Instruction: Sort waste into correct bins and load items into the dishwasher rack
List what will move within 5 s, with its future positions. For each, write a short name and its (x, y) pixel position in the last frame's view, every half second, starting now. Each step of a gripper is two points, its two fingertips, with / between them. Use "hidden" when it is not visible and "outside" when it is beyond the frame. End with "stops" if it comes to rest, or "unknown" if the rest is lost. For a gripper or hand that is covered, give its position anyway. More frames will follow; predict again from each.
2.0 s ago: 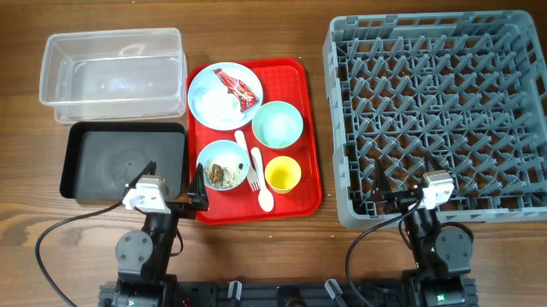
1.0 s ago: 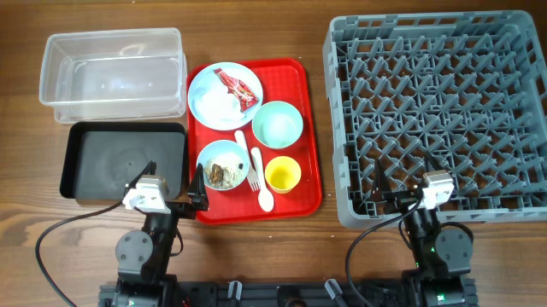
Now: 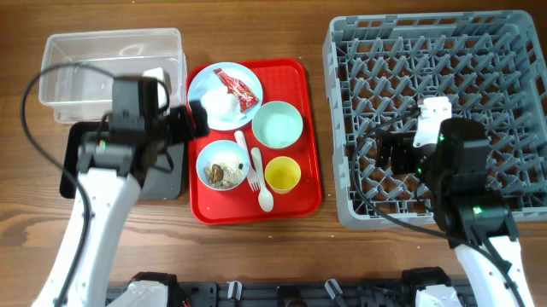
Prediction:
crumpled white napkin: (221, 104) (221, 104) (224, 101) hidden (127, 96) (127, 96) hidden hidden (127, 96) stops
red wrapper: (237, 89) (237, 89) (237, 89) (237, 89) (237, 89) (236, 90) (229, 95) (223, 100) (222, 101) (226, 100) (220, 84)
robot's left gripper: (162, 121)/(205, 111) (202, 102)/(231, 97) (217, 100)/(217, 100) (132, 62)/(158, 50) (216, 88)/(239, 77) (233, 91)/(241, 86) (229, 87)/(229, 87) (153, 62)/(158, 57) (210, 105)/(230, 97) (221, 102)/(225, 100) (212, 79)/(212, 79)

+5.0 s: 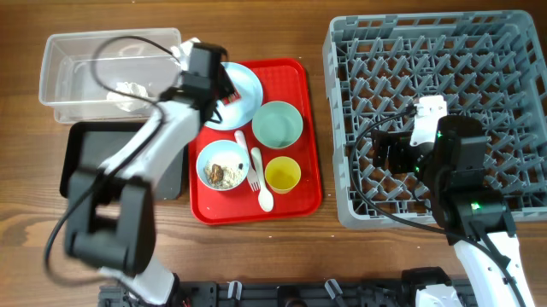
red wrapper: (220, 84) (157, 74) stops
light blue bowl: (223, 165) (223, 165) (223, 165) (223, 165) (221, 165) (216, 163) (191, 157) (155, 144) (153, 135) (155, 130) (162, 132)
rice and food scraps: (223, 172) (223, 172) (223, 172) (223, 172) (222, 172) (218, 170) (191, 163) (154, 153) (150, 157) (150, 163) (150, 163)
robot's left gripper: (212, 79)/(212, 79) (135, 74)/(145, 65) (197, 117)/(215, 111) (236, 159)/(252, 159) (243, 164)/(246, 164) (243, 167)/(243, 167) (229, 155)/(229, 155) (160, 128)/(160, 128) (142, 117)/(142, 117) stops

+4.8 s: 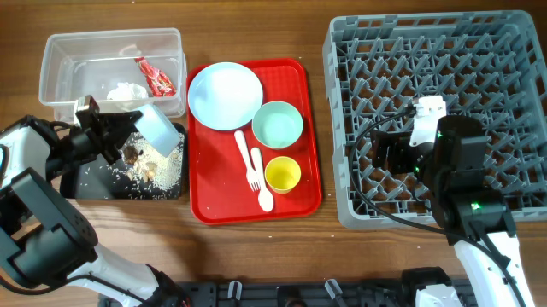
light blue bowl: (156, 130) (169, 133) (187, 137) (212, 142) (180, 130) (148, 117) (166, 120) (197, 139) (220, 161) (217, 163) (215, 164)
robot's left gripper: (141, 114)/(141, 114) (142, 114)/(142, 114) (201, 125)/(201, 125) (239, 140)/(239, 140) (168, 105)/(168, 105) (126, 99)/(126, 99) (154, 108)/(154, 108) (232, 138)/(232, 138) (243, 160)/(243, 160) (231, 159)/(245, 158) (257, 157)/(275, 158)

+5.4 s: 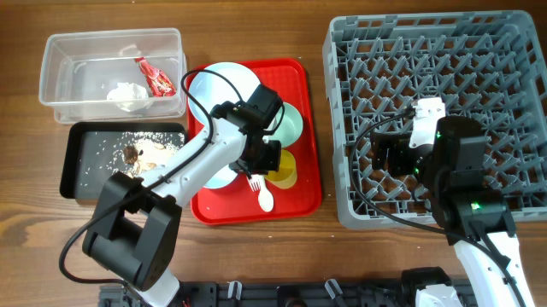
yellow cup: (279, 169) (290, 146) (300, 124) (314, 110) (331, 122) (334, 120) (377, 138) (432, 160) (422, 168) stops
robot's left gripper: (267, 170)/(267, 170) (276, 130)/(276, 130) (278, 99)/(278, 99) (303, 116)/(303, 116) (323, 130)/(323, 130) (319, 130)/(324, 128) (232, 118)/(253, 110) (213, 112)/(237, 105) (213, 112)/(237, 105) (194, 135)/(221, 127) (161, 147)/(188, 130)
robot's right gripper: (372, 135)/(418, 130) (386, 122)/(432, 122) (341, 137)/(367, 122) (333, 143)/(338, 116) (335, 144)/(336, 119) (334, 134)/(338, 118) (373, 127)/(395, 127) (425, 159)/(453, 169) (408, 160)/(444, 172) (402, 99)/(442, 108) (302, 109)/(333, 100)

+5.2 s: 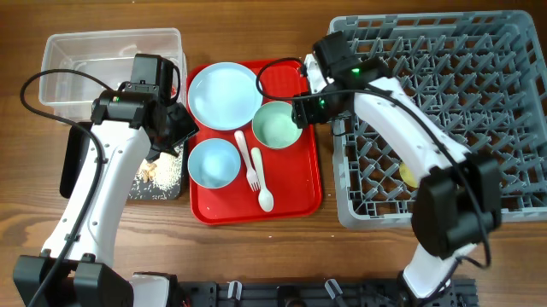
light blue bowl: (215, 164) (215, 164) (215, 164) (215, 164) (215, 164) (215, 164) (215, 164) (215, 164) (215, 164) (224, 151) (245, 124)
mint green bowl: (277, 125) (279, 125) (282, 126) (327, 72) (396, 16) (396, 27) (373, 45) (355, 66) (354, 71) stops
white plastic fork: (247, 161) (247, 161) (247, 161) (247, 161) (247, 161) (247, 161) (247, 161) (247, 161) (247, 161) (250, 160) (257, 156)
robot's left gripper: (161, 147)/(187, 130) (161, 147)/(187, 130) (161, 147)/(187, 130) (161, 147)/(187, 130) (161, 145)/(187, 128) (161, 145)/(187, 128) (161, 144)/(187, 127) (159, 148)/(187, 130) (113, 164)/(146, 132) stops
robot's right gripper: (294, 119)/(320, 114) (301, 124)/(306, 123) (303, 126)/(304, 126) (357, 54)/(357, 54) (433, 4)/(434, 4) (399, 33)/(399, 33) (377, 52)/(386, 48) (348, 70)/(378, 58) (274, 122)/(300, 109) (236, 162)/(258, 153) (248, 151)/(248, 151)

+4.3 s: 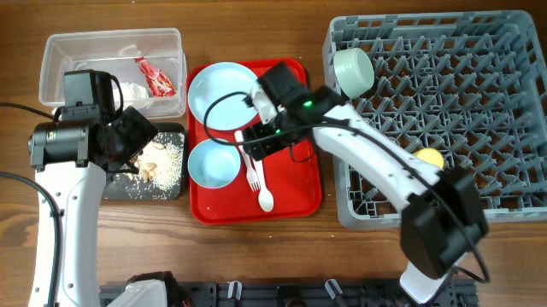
light blue bowl: (215, 164) (235, 137) (255, 110) (379, 19) (439, 29) (431, 44) (406, 58) hidden hidden (396, 66) (396, 66)
white plastic fork: (247, 161) (254, 158) (261, 155) (262, 154) (262, 154) (262, 154) (262, 154) (262, 154) (262, 154) (262, 154) hidden
robot's right gripper: (244, 151)/(269, 139) (240, 156)/(246, 154) (276, 111)/(277, 111) (432, 8)/(433, 8) (468, 25)/(469, 25) (437, 42)/(438, 42) (413, 67)/(431, 63) (397, 63)/(429, 58) (292, 128)/(320, 122) (256, 181)/(286, 179) (265, 186)/(286, 187)

